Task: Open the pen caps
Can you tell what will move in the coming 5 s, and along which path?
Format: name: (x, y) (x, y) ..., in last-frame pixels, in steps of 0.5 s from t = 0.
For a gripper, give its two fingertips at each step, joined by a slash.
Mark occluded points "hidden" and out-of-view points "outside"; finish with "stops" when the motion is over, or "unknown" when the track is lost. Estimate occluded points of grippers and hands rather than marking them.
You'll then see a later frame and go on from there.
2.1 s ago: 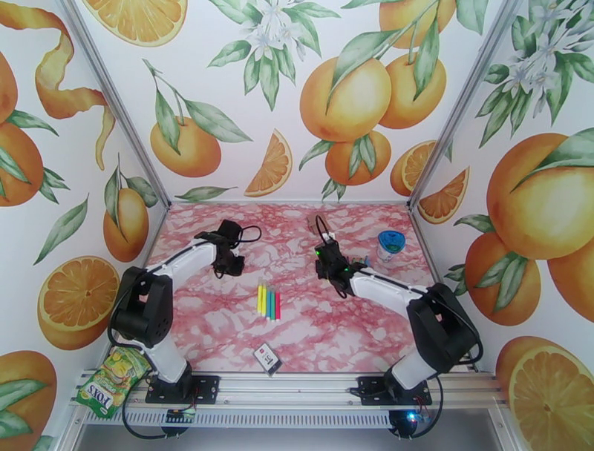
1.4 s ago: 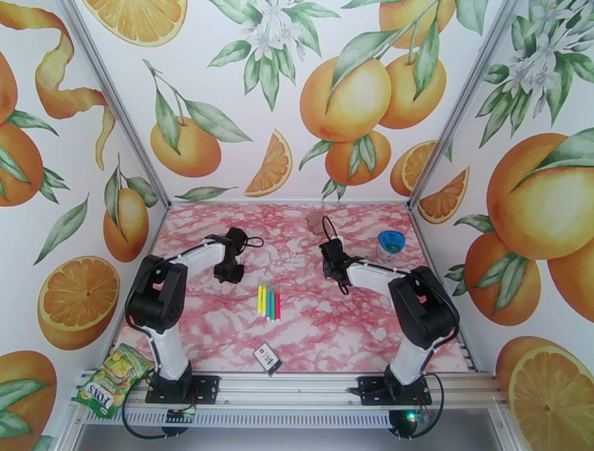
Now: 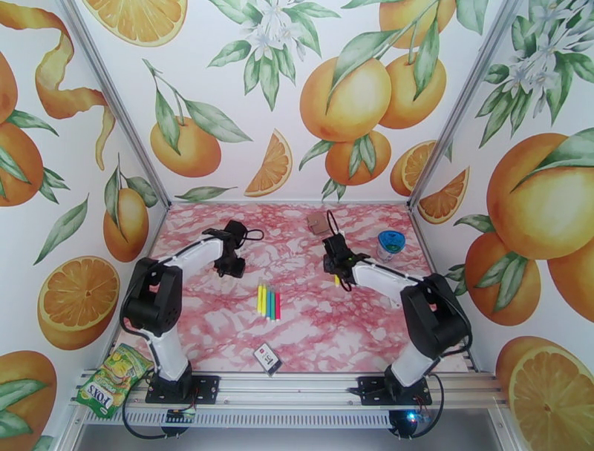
pink highlighter pen: (278, 305) (278, 305) (278, 305) (278, 305) hidden hidden hidden hidden (291, 276) (287, 273) (286, 272)
left gripper: (233, 277)/(237, 270) (243, 269)/(244, 261) (241, 270)/(242, 261) (239, 270)/(239, 261) (239, 270)/(239, 260) (240, 269)/(240, 260) (244, 267)/(244, 258) (254, 261)/(253, 252) (272, 259)/(272, 250) (281, 259)/(280, 250) (285, 259)/(285, 250)
right gripper: (329, 269)/(337, 269) (303, 278)/(310, 277) (287, 295)/(295, 294) (274, 310)/(281, 309) (275, 309)/(281, 308) (276, 308)/(281, 307) (278, 305)/(281, 304) (291, 293)/(295, 291) (290, 283)/(294, 282) (287, 280)/(291, 278) (287, 279)/(290, 277)

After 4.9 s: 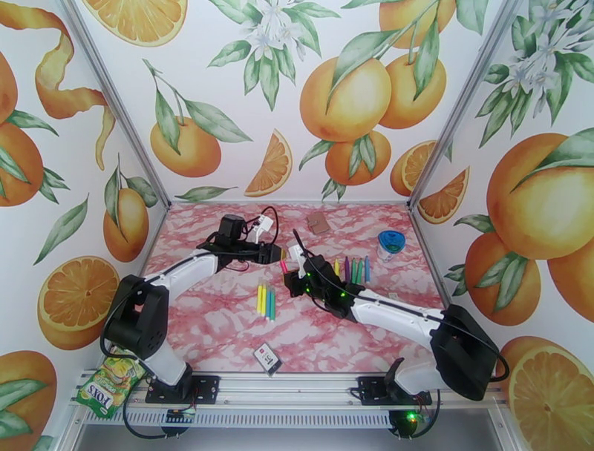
pink highlighter pen: (286, 272) (286, 272) (286, 271) (286, 271) (286, 270) (288, 275) (290, 280) (299, 273) (314, 262) hidden hidden
left gripper: (285, 259)/(285, 250) (286, 259)/(286, 251) (286, 259)/(286, 252) (287, 258)/(287, 252) (287, 255)/(287, 251) (278, 245)/(277, 241) (266, 234)/(265, 230) (256, 248)/(256, 245) (245, 263)/(245, 260) (240, 272)/(240, 269) (238, 280)/(239, 277)
right gripper: (287, 279)/(291, 277) (286, 279)/(290, 277) (285, 279)/(289, 277) (285, 278)/(289, 277) (285, 277)/(289, 276) (287, 281)/(291, 279) (290, 286)/(293, 284) (299, 280)/(302, 278) (314, 272)/(318, 271) (321, 271)/(325, 270) (325, 273)/(329, 272)

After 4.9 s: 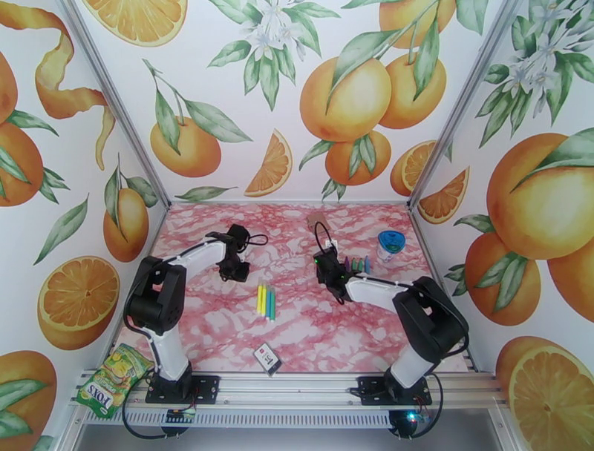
left gripper: (239, 279)/(239, 277) (238, 282)/(239, 279) (236, 284)/(240, 280) (236, 283)/(241, 277) (240, 278)/(244, 271) (247, 270)/(248, 261) (247, 267)/(247, 258) (243, 266)/(243, 257) stops
right gripper: (325, 273)/(329, 272) (327, 274)/(330, 273) (326, 275)/(333, 274) (325, 274)/(333, 273) (315, 279)/(323, 278) (293, 290)/(300, 288) (282, 298)/(288, 295) (273, 304)/(279, 302) (270, 307)/(277, 305) (274, 306)/(281, 305) (277, 305)/(282, 303)

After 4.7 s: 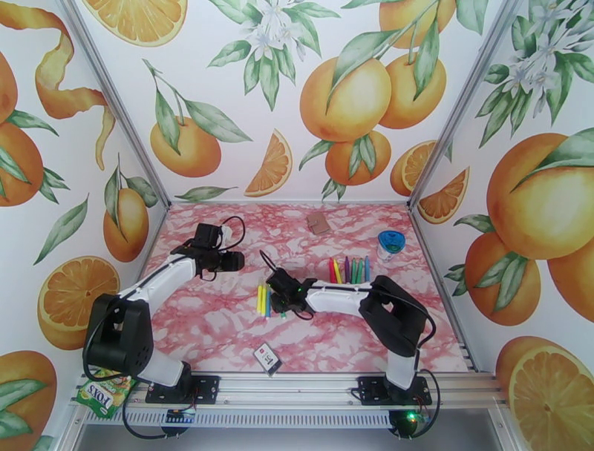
green highlighter pen: (280, 304) (282, 303) (285, 299) (288, 289) (289, 281) (286, 275) (283, 273) stops
left gripper: (241, 268)/(241, 259) (241, 268)/(241, 258) (245, 265)/(245, 256) (254, 258)/(253, 250) (265, 257)/(264, 248) (276, 260)/(276, 251) (281, 260)/(280, 251) (283, 259)/(282, 251) stops
right gripper: (276, 306)/(282, 304) (277, 304)/(282, 302) (280, 299)/(284, 297) (286, 290)/(289, 288) (288, 283)/(292, 281) (285, 279)/(288, 277) (282, 276)/(286, 274) stops

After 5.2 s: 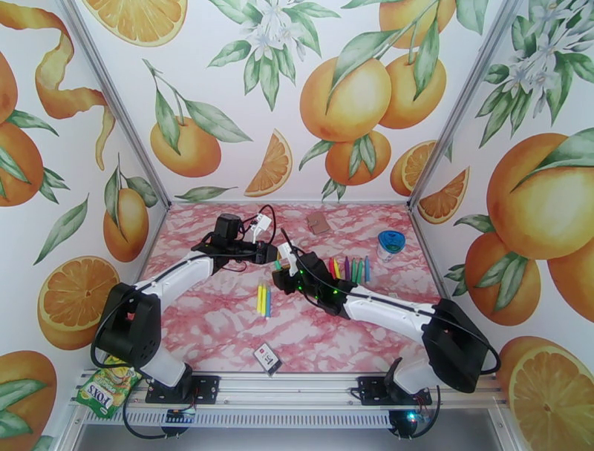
green highlighter pen: (280, 271) (280, 271) (281, 271) (282, 270) (282, 269) (284, 271) (286, 279) (289, 286) (293, 289) (300, 280) (304, 274)
left gripper: (283, 254)/(282, 251) (283, 254)/(282, 251) (283, 253)/(282, 250) (282, 252)/(281, 248) (281, 250)/(280, 247) (277, 248)/(276, 244) (266, 238)/(265, 235) (254, 229)/(253, 226) (245, 225)/(244, 222) (243, 239)/(242, 236) (241, 252)/(241, 249)
right gripper: (278, 274)/(283, 272) (279, 274)/(283, 272) (280, 273)/(283, 271) (280, 271)/(284, 270) (281, 271)/(284, 269) (282, 272)/(286, 270) (285, 279)/(289, 277) (288, 287)/(292, 285) (292, 291)/(296, 289) (299, 282)/(303, 280) (306, 276)/(310, 275)

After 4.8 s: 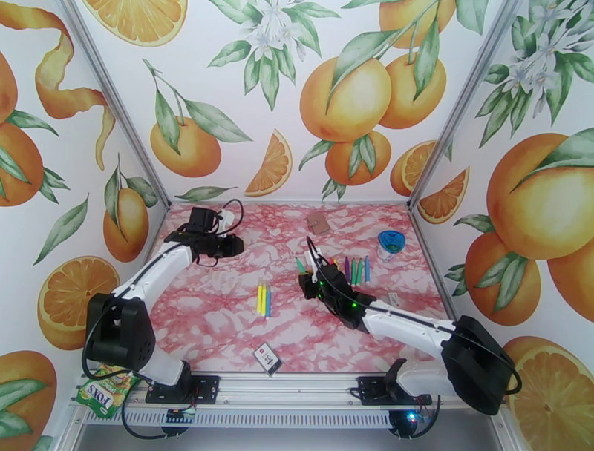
green highlighter pen: (304, 274) hidden hidden hidden hidden hidden hidden hidden (324, 273) stops
left gripper: (241, 248)/(241, 245) (242, 258)/(242, 256) (242, 269)/(242, 266) (242, 279)/(242, 277) (241, 283)/(242, 280) (241, 284)/(243, 280) (240, 285)/(243, 280) (240, 284)/(244, 278) (242, 277)/(245, 269) (239, 269)/(242, 261) (233, 269)/(234, 260)
right gripper: (303, 277)/(307, 275) (309, 276)/(313, 274) (315, 275)/(319, 274) (321, 275)/(325, 274) (322, 276)/(326, 275) (322, 277)/(326, 276) (321, 277)/(327, 276) (319, 276)/(327, 275) (314, 274)/(322, 273) (295, 286)/(302, 284) (274, 296)/(281, 293)

